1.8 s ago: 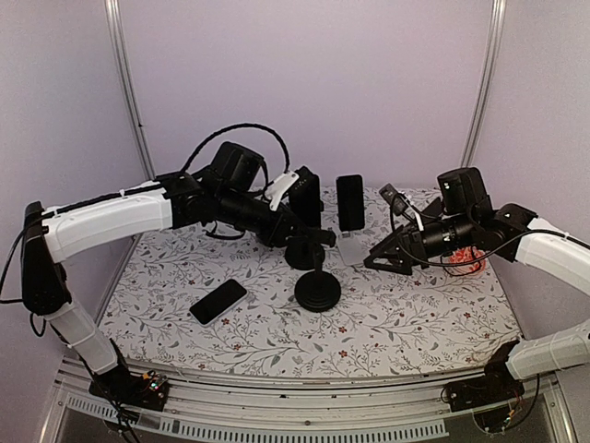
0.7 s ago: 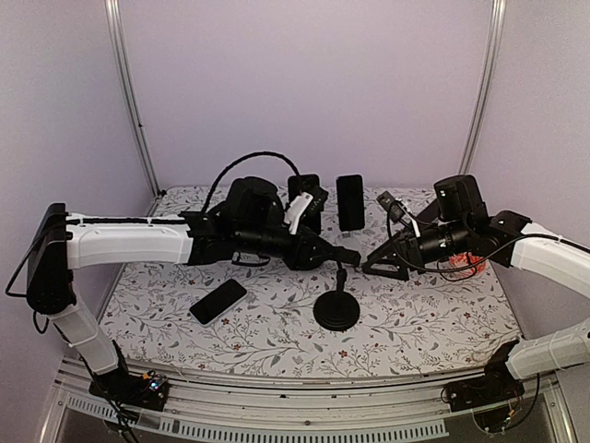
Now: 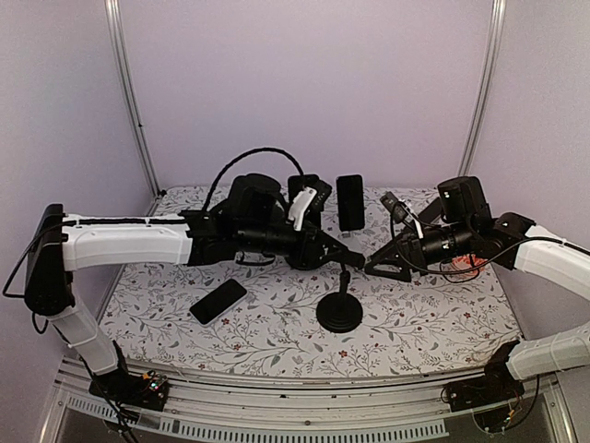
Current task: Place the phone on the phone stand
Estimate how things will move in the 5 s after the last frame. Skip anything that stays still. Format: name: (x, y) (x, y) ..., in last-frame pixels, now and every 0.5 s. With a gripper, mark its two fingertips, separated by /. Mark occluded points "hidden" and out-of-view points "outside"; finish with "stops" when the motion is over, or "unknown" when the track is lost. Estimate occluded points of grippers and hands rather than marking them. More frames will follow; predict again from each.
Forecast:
black phone with white case: (218, 302) (218, 302) (218, 302) (218, 302) (218, 302) (226, 283) (259, 236) (300, 202) (313, 201) (316, 217) (320, 244)
robot's left gripper: (334, 243)/(346, 251) (247, 229)/(280, 244) (203, 288)/(232, 303) (205, 289)/(228, 309) (205, 298)/(224, 318) (212, 302)/(230, 315) (233, 244)/(256, 257) (293, 197)/(320, 207) (297, 204)/(328, 217) (278, 177)/(318, 202) (296, 218)/(301, 244)
robot's right gripper: (367, 269)/(373, 259) (372, 271)/(378, 261) (370, 275)/(377, 265) (370, 275)/(377, 265) (371, 277)/(377, 267) (370, 263)/(376, 253) (357, 221)/(366, 217) (320, 188)/(331, 189) (324, 179)/(326, 179) (323, 186)/(325, 186) (330, 219)/(329, 217)

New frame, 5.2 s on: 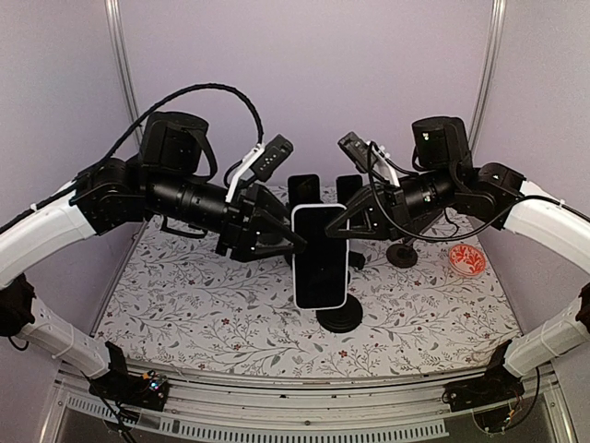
black phone with white case: (320, 257) (319, 257) (320, 255) (296, 258) (297, 256) (298, 257) (298, 258) (300, 261) (301, 265) (311, 286) (325, 283)
black round-base clamp phone stand: (341, 293) (341, 293) (341, 293) (341, 293) (341, 293) (341, 293) (340, 293) (340, 294) (337, 298) (326, 311) (315, 316)
robot's left gripper: (302, 227)/(304, 246) (317, 241)/(317, 251) (322, 244)/(322, 247) (296, 249)/(297, 253) (298, 245)/(299, 248) (299, 247)/(300, 250) (299, 248)/(299, 251) (300, 251)/(301, 254) (300, 253)/(300, 256) (313, 279)/(312, 282) (330, 271)/(328, 274)
robot's right gripper: (328, 231)/(326, 229) (327, 230)/(325, 229) (329, 228)/(324, 220) (380, 246)/(389, 243) (368, 266)/(374, 260) (362, 265)/(365, 259) (357, 268)/(359, 263) (355, 268)/(357, 263) (354, 266)/(354, 264) (336, 277)/(336, 274) (324, 282)/(323, 278)

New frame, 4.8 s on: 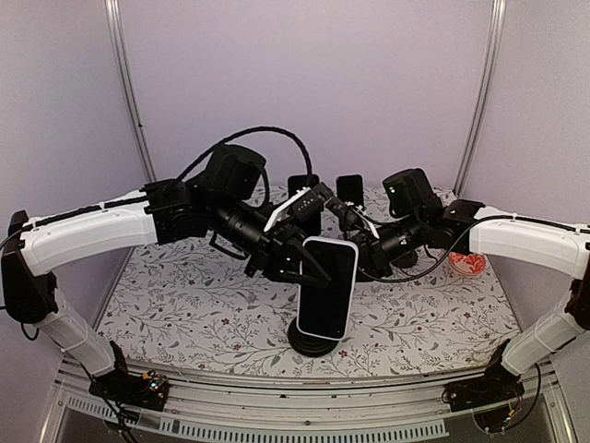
black phone with white case: (327, 288) (322, 278) (321, 274) (316, 284) (306, 288) (301, 285) (301, 280) (304, 276) (307, 274) stops
black round-base clamp phone stand: (315, 313) (314, 319) (315, 323) (319, 324) (317, 323) (313, 319) (314, 315) stops
robot's left gripper: (329, 278)/(328, 280) (327, 264)/(325, 266) (323, 263)/(321, 265) (318, 266)/(316, 268) (307, 281)/(306, 283) (300, 278)/(299, 280) (295, 271)/(296, 273) (301, 267)/(301, 269) (304, 265)/(305, 267) (306, 268)/(306, 270) (311, 269)/(312, 271)
robot's right gripper: (325, 279)/(324, 276) (325, 283)/(323, 279) (325, 285)/(323, 281) (325, 285)/(324, 282) (324, 290)/(323, 286) (325, 287)/(324, 282) (327, 281)/(328, 277) (326, 282)/(326, 278) (326, 288)/(325, 277) (329, 292)/(329, 279) (331, 295)/(333, 284)

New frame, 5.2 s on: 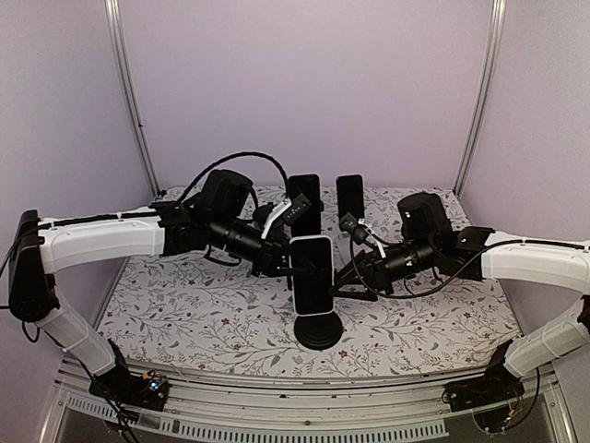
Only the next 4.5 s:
black phone with white case: (312, 275) (313, 275) (303, 273) (247, 240) (235, 222) (232, 214) (228, 218) stops
black round-base clamp phone stand: (316, 314) (316, 313) (307, 312) (249, 279) (240, 261) (239, 254) stops
robot's left gripper: (312, 269)/(312, 271) (313, 269)/(314, 270) (302, 264)/(303, 266) (244, 231)/(245, 232) (224, 210)/(226, 210) (229, 207)/(230, 208) (227, 206)/(232, 206) (218, 192)/(227, 192) (190, 173)/(204, 173) (164, 171)/(195, 169)
robot's right gripper: (331, 293)/(335, 282) (347, 278)/(351, 267) (354, 267)/(365, 255) (362, 241)/(380, 233) (359, 209)/(383, 205) (360, 209)/(384, 206) (359, 210)/(383, 208) (358, 212)/(382, 210) (361, 200)/(388, 199) (395, 164)/(430, 168)

